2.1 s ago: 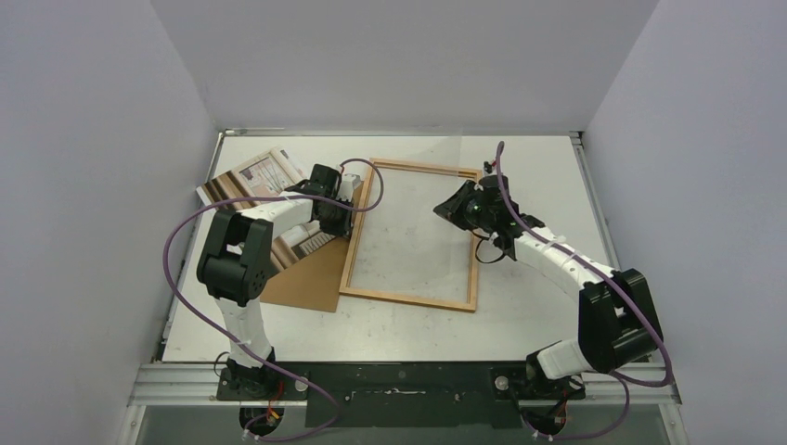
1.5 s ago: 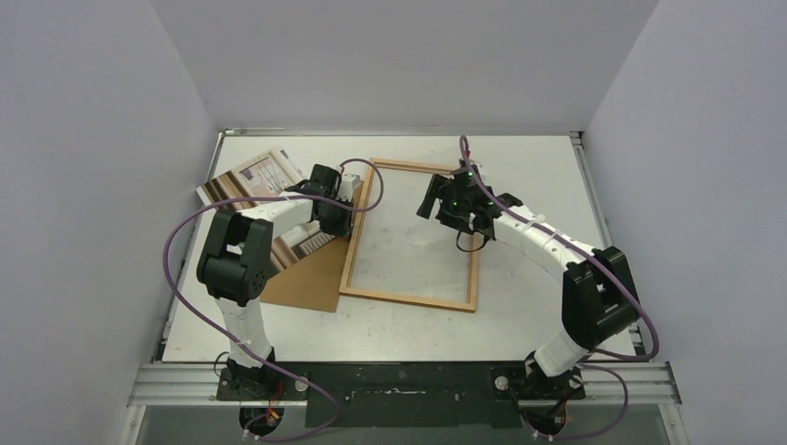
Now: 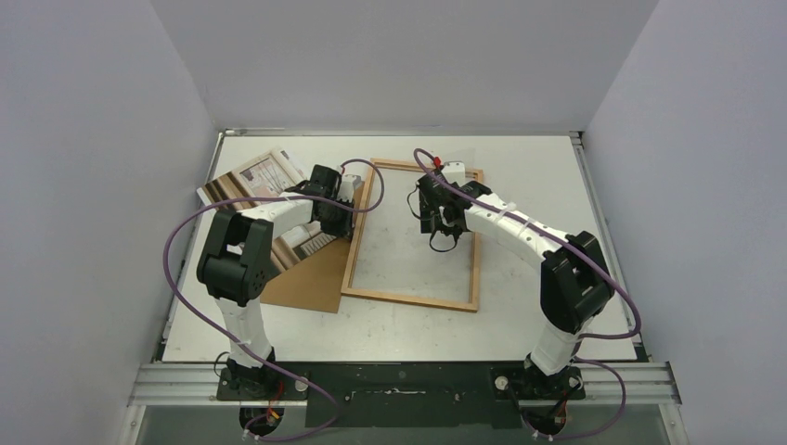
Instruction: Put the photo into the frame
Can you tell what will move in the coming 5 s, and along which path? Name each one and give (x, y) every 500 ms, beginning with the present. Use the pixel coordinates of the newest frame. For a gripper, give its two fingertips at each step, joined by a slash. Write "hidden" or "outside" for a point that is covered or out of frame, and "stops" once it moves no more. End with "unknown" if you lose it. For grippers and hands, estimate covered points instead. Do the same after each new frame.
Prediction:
robot's right gripper: (434, 228)/(469, 226) (435, 228)/(470, 226) (439, 226)/(474, 227) (442, 221)/(477, 223) (454, 195)/(466, 197) (420, 160)/(432, 162) (409, 159)/(422, 161) (410, 159)/(422, 161) (410, 159)/(422, 161) (409, 163)/(420, 165) (408, 166)/(418, 168)

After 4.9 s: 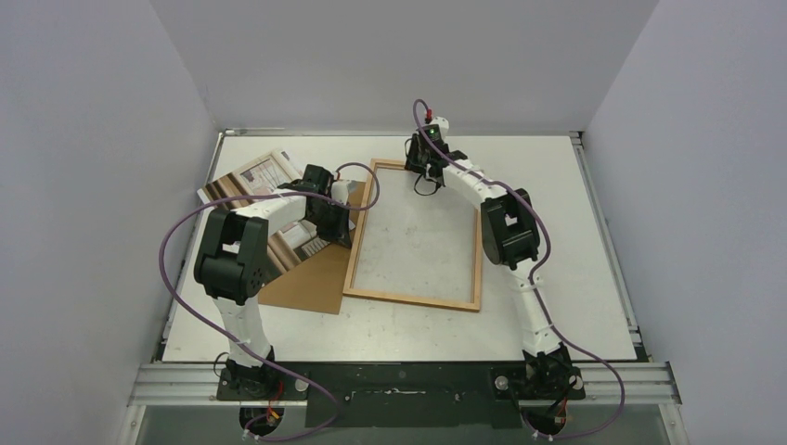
wooden picture frame: (419, 234) (419, 234) (419, 234) (419, 234) (419, 234) (419, 234) (419, 234) (419, 234) (419, 234) (426, 235) (436, 238)
clear plastic pane: (419, 234) (419, 234) (419, 234) (419, 234) (419, 234) (419, 234) (419, 234) (419, 234) (419, 234) (426, 235) (436, 238)
robot's left gripper: (349, 245)/(351, 245) (350, 245)/(351, 245) (350, 244)/(351, 244) (350, 245)/(351, 245) (350, 245)/(351, 245) (350, 245)/(351, 245) (349, 245)/(351, 245) (337, 232)/(338, 232) (226, 223)/(247, 216) (212, 253)/(240, 244) (211, 257)/(239, 249)
robot's right gripper: (408, 165)/(419, 167) (406, 170)/(417, 172) (405, 143)/(417, 147) (407, 156)/(419, 160) (407, 158)/(418, 162) (405, 170)/(416, 173) (395, 165)/(408, 168) (363, 169)/(379, 172) (343, 175)/(364, 177) (329, 209)/(352, 208) (343, 215)/(366, 215)

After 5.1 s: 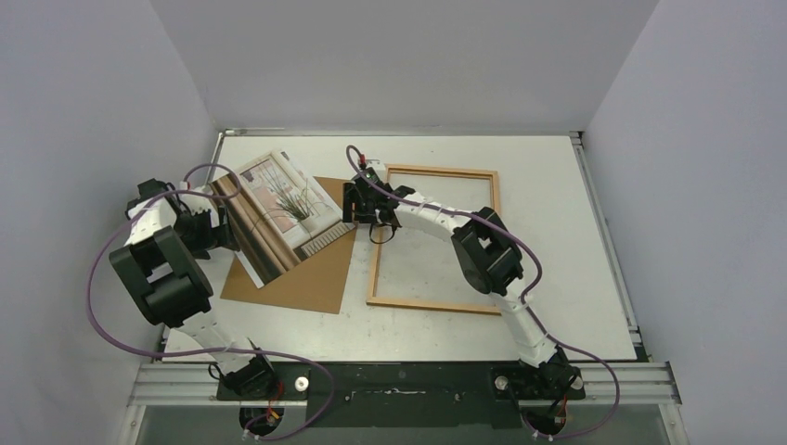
photo print of a plant: (273, 211) (275, 212) (282, 213) (292, 215) (300, 217) (303, 218) (303, 218) (304, 219) (303, 219) (324, 192) (366, 142)
robot's left gripper: (211, 256)/(239, 248) (217, 249)/(244, 246) (226, 243)/(253, 242) (241, 238)/(266, 240) (245, 239)/(269, 240) (246, 239)/(269, 240) (247, 239)/(269, 240) (247, 239)/(269, 240) (247, 239)/(269, 240) (249, 237)/(276, 237) (241, 203)/(273, 202)
robot's right gripper: (346, 217)/(369, 217) (334, 198)/(358, 198) (333, 204)/(356, 205) (332, 209)/(355, 211) (340, 221)/(363, 224) (342, 229)/(367, 230) (342, 228)/(368, 228) (340, 232)/(364, 238) (343, 231)/(354, 235) (345, 213)/(347, 214) (381, 156)/(383, 156)

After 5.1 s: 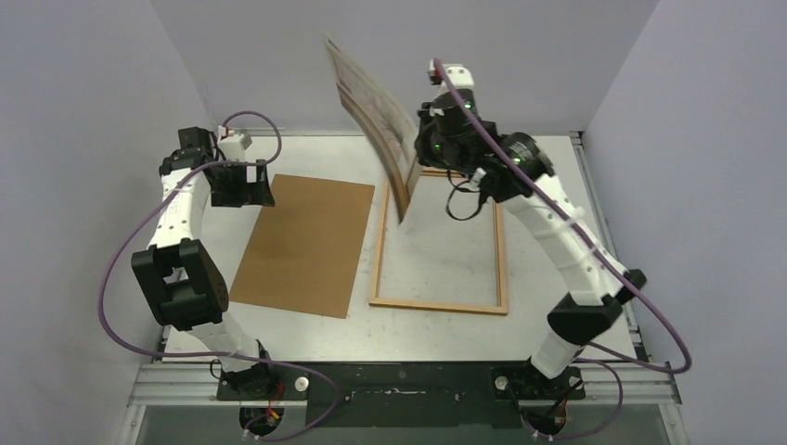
photo print of a plant: (378, 128) (397, 176) (417, 225) (425, 238) (428, 238) (439, 230) (456, 212) (474, 193) (500, 182) (472, 211) (443, 233)
robot's left gripper: (242, 204)/(274, 203) (250, 213)/(281, 212) (251, 213)/(281, 212) (253, 218)/(283, 216) (254, 217)/(284, 216) (255, 217)/(285, 215) (265, 216)/(294, 216) (273, 215)/(302, 216) stops
robot's right gripper: (416, 144)/(419, 144) (463, 167)/(466, 166) (398, 243)/(400, 242) (387, 253)/(389, 251) (407, 258)/(410, 257) (407, 235)/(410, 234) (452, 215)/(455, 214) (509, 186)/(512, 186) (522, 166)/(526, 166) (425, 234)/(427, 232) (398, 254)/(400, 252)

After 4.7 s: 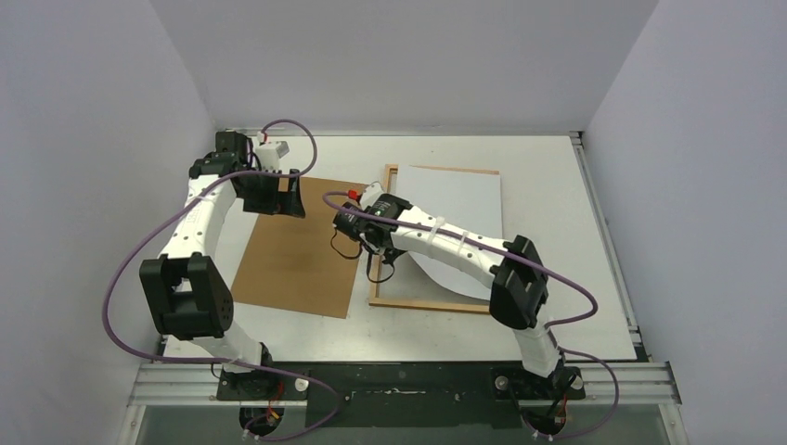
robot's left gripper: (275, 212)/(305, 214) (275, 216)/(304, 218) (274, 217)/(304, 219) (274, 217)/(304, 219) (272, 216)/(302, 219) (266, 217)/(296, 219) (234, 230)/(261, 226) (237, 235)/(258, 232) (242, 238)/(257, 236) (250, 236)/(256, 235) (261, 232)/(264, 232)
robot's right gripper: (409, 245)/(411, 244) (394, 255)/(396, 253) (391, 260)/(393, 259) (399, 259)/(401, 258) (386, 267)/(408, 250) (368, 268)/(400, 246) (324, 247)/(358, 239) (322, 253)/(356, 250) (330, 251)/(364, 250) (326, 246)/(358, 249) (331, 240)/(363, 247)

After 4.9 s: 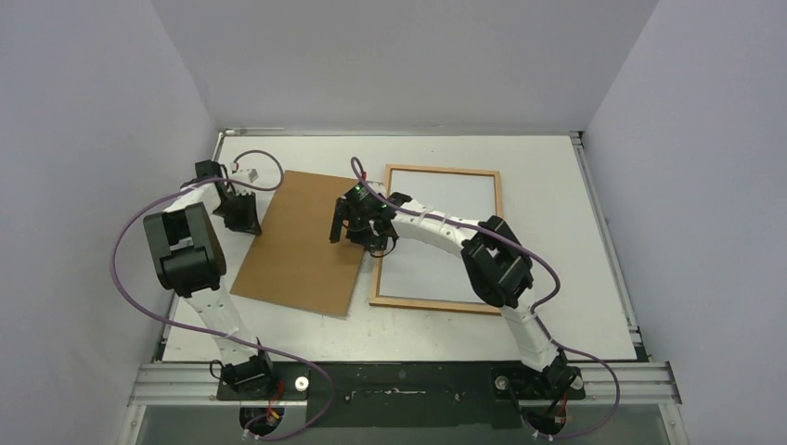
brown backing board: (310, 240) (317, 241) (324, 245) (325, 245) (325, 245) (325, 245) (326, 245) (322, 241) (312, 231) (302, 222) (298, 226)
robot's left gripper: (260, 232)/(263, 232) (281, 227)/(283, 227) (298, 231)/(301, 231) (272, 222)/(291, 221) (256, 234)/(268, 235) (263, 232)/(273, 233) (265, 231)/(275, 232) (268, 232)/(277, 233) (278, 226)/(289, 227) (292, 155)/(327, 175) (295, 222)/(327, 252)
robot's right gripper: (331, 241)/(363, 248) (334, 237)/(366, 245) (347, 234)/(377, 245) (372, 220)/(403, 231) (374, 222)/(404, 233) (364, 225)/(392, 237) (362, 227)/(386, 238) (370, 222)/(383, 228) (357, 212)/(360, 213) (335, 185)/(338, 186) (333, 189)/(336, 191)

